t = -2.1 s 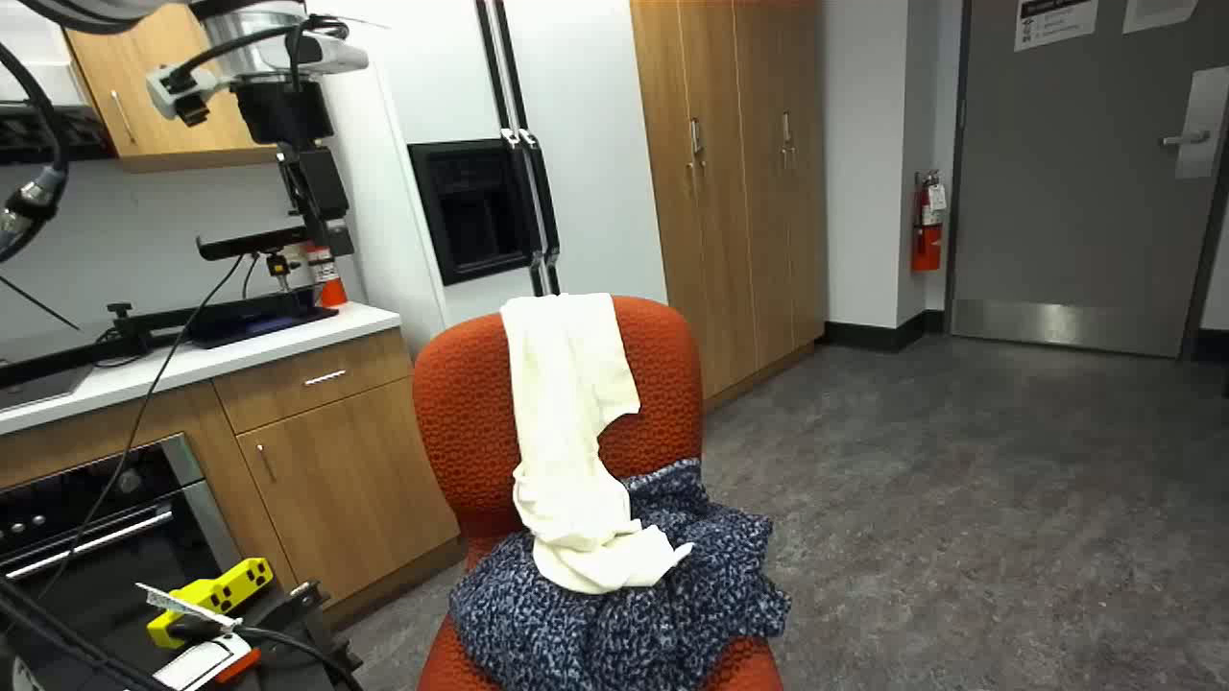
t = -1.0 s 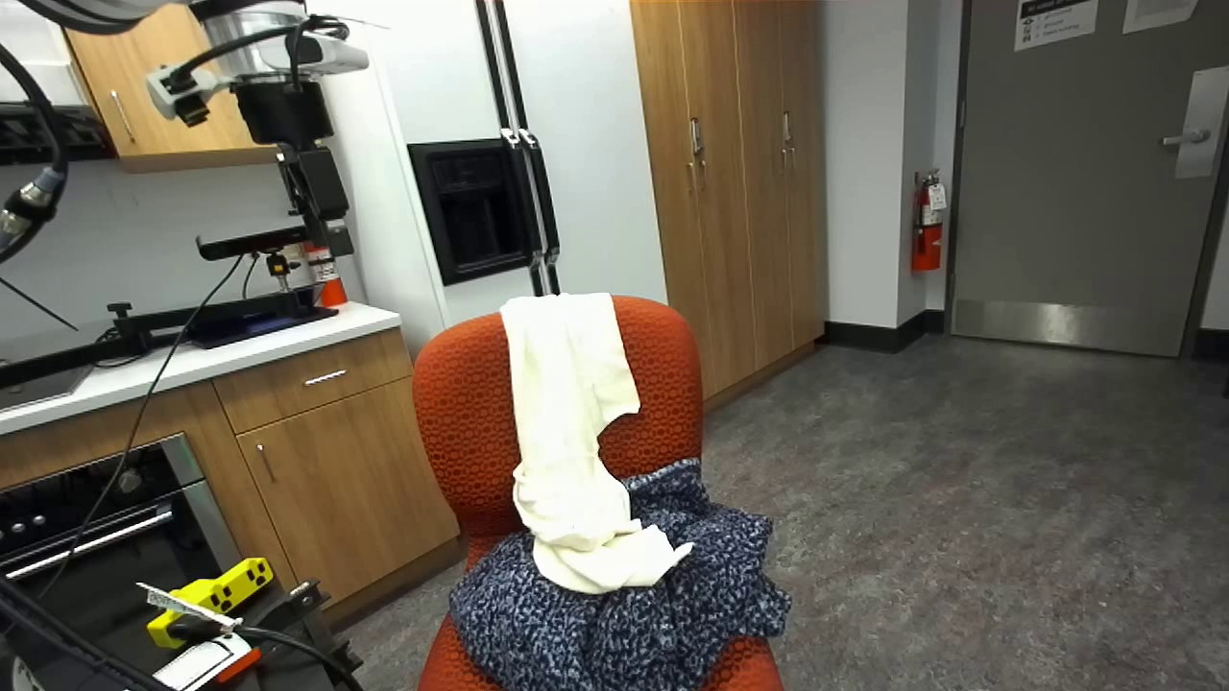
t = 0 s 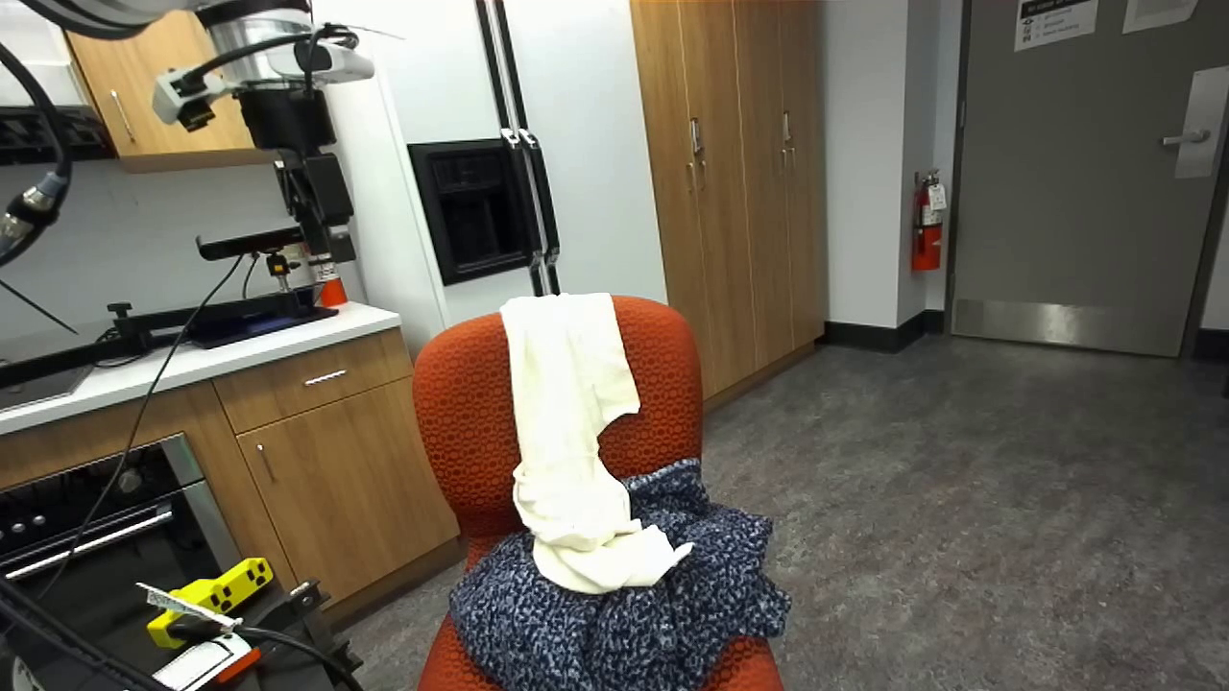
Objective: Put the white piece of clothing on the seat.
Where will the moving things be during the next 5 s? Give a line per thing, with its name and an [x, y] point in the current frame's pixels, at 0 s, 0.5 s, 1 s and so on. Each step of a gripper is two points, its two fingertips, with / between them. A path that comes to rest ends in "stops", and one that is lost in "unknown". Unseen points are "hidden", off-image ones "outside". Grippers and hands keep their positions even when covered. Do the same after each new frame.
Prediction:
white piece of clothing: [578, 451] [578, 451] [578, 451] [578, 451] [578, 451] [578, 451] [578, 451] [578, 451] [578, 451] [578, 447] [563, 404]
gripper: [346, 261]/[324, 256] [338, 289]/[304, 288] [342, 297]/[307, 295] [393, 290]/[357, 294] [475, 283]/[436, 287] [512, 273]/[471, 279] [533, 285]/[492, 295] [538, 300]/[500, 311] [534, 301]/[519, 306] [533, 296]/[528, 297] [505, 228]/[501, 230]

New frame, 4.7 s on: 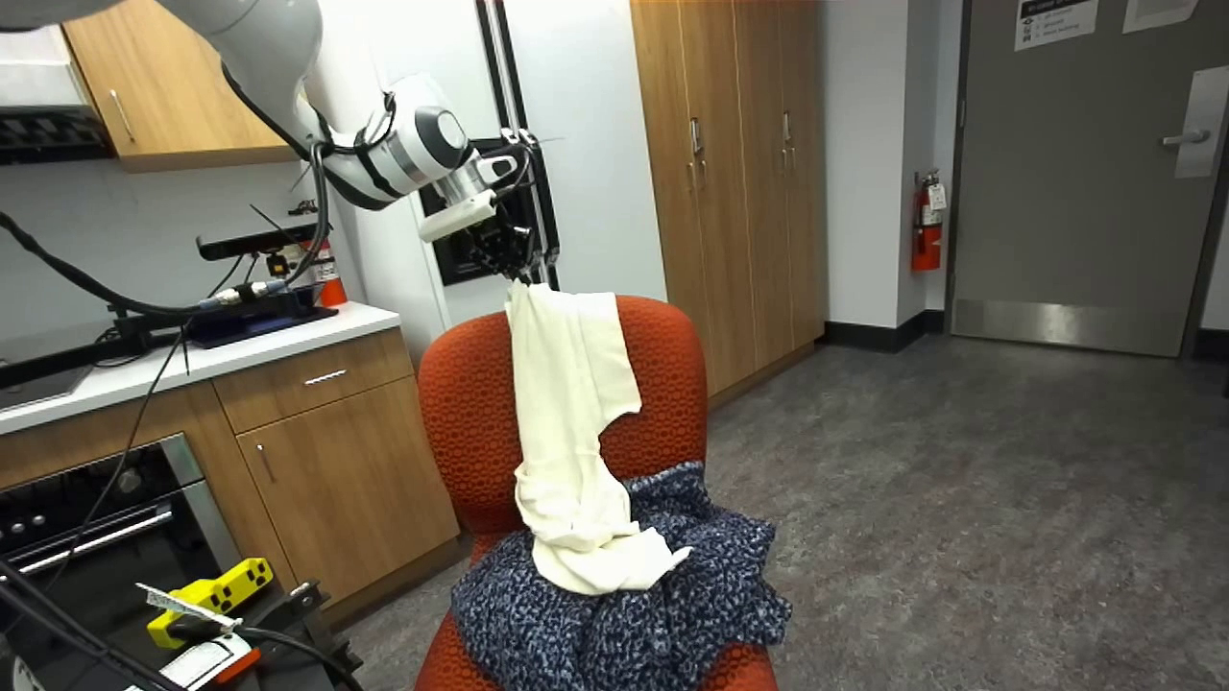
white piece of clothing: [578, 445] [555, 384] [532, 322] [532, 256] [522, 205] [530, 213] [538, 220] [561, 329] [595, 538] [601, 572] [601, 572]
gripper: [527, 285]/[523, 286] [495, 191]/[490, 193] [504, 94]/[499, 97] outside outside outside outside outside outside outside outside

